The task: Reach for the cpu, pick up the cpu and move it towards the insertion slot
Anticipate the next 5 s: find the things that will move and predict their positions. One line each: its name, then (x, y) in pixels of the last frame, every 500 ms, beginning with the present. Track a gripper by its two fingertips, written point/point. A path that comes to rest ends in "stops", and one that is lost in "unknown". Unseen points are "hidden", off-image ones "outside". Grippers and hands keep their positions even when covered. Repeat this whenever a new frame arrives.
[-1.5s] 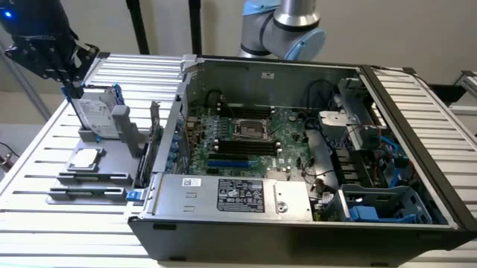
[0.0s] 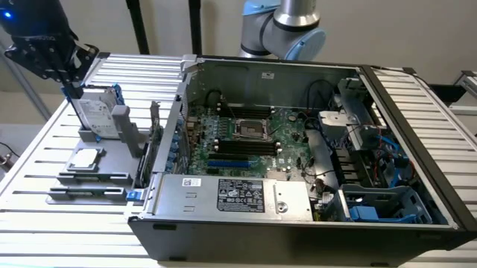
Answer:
gripper: (82, 102)/(82, 102) (74, 102)/(74, 102) (63, 104)/(63, 104) (59, 106)/(59, 106) (58, 106)/(57, 106) (60, 107)/(55, 106) (66, 107)/(48, 106) (70, 106)/(43, 105) (74, 107)/(39, 105) (76, 111)/(41, 109) (78, 115)/(44, 113)

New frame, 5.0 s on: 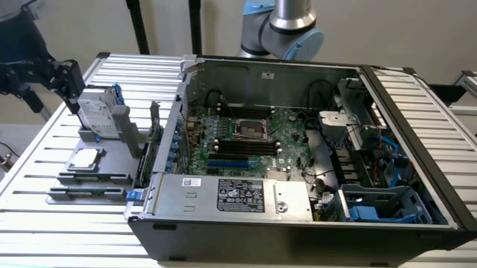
gripper: (78, 115)/(44, 113) (80, 119)/(46, 117) (82, 122)/(48, 120) (83, 125)/(50, 123) (85, 128)/(52, 126) (86, 131)/(54, 129) (88, 134)/(56, 132) (89, 136)/(58, 135) (91, 139)/(60, 138) (92, 142)/(62, 140) (93, 144)/(63, 143)

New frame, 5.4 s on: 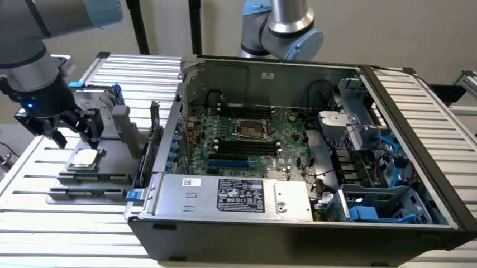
gripper: (94, 146)/(65, 145) (95, 149)/(66, 148) (96, 151)/(67, 150) (97, 153)/(68, 152) (97, 155)/(69, 154) stops

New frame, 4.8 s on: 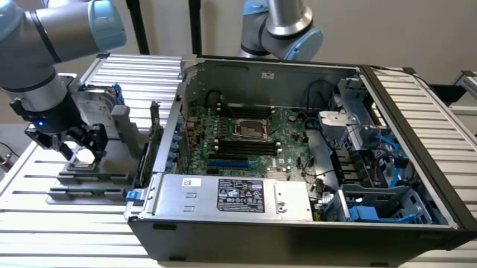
silver square CPU: (84, 159) (84, 159) (84, 159) (84, 159) (84, 159) (84, 159) (84, 158) (83, 156) (83, 154) (82, 153) (79, 146)
gripper: (98, 157)/(70, 156) (98, 157)/(70, 156) (98, 157)/(71, 156) (99, 157)/(71, 156) (98, 157)/(71, 156) (97, 158)/(73, 157) (97, 158)/(73, 157) (95, 158)/(75, 157) (95, 157)/(75, 157) (93, 154)/(72, 153) (92, 149)/(70, 148)

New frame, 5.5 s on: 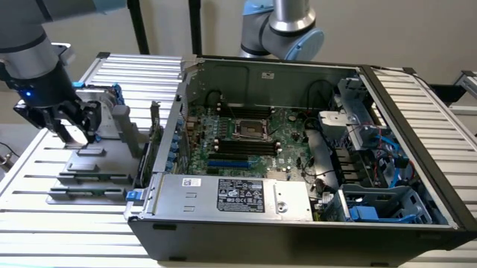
silver square CPU: (77, 139) (76, 132) (75, 124) (79, 116) (84, 107) (92, 97) (102, 89) (113, 82) (126, 79) (139, 75) (154, 74)
gripper: (91, 143)/(69, 142) (92, 136)/(68, 135) (92, 130)/(68, 129) (94, 123)/(69, 122) (102, 116)/(76, 114) (111, 108)/(85, 106) (121, 100)/(95, 99) (133, 95)/(106, 93) (145, 91)/(118, 89) (158, 89)/(131, 87) (172, 88)/(145, 86)

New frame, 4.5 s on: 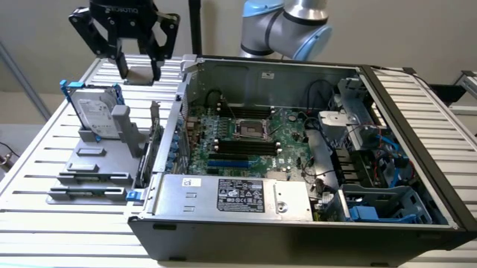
silver square CPU: (139, 75) (154, 74) (168, 73) (183, 72) (197, 73) (211, 73) (224, 72) (234, 69) (240, 64) (244, 59) (247, 57)
gripper: (158, 89)/(131, 87) (172, 88)/(145, 86) (185, 87)/(158, 85) (199, 88)/(172, 86) (212, 88)/(185, 87) (225, 89)/(199, 87) (238, 89)/(212, 87) (246, 85)/(221, 83) (252, 80)/(227, 78) (256, 74)/(232, 72) (259, 68)/(236, 66)

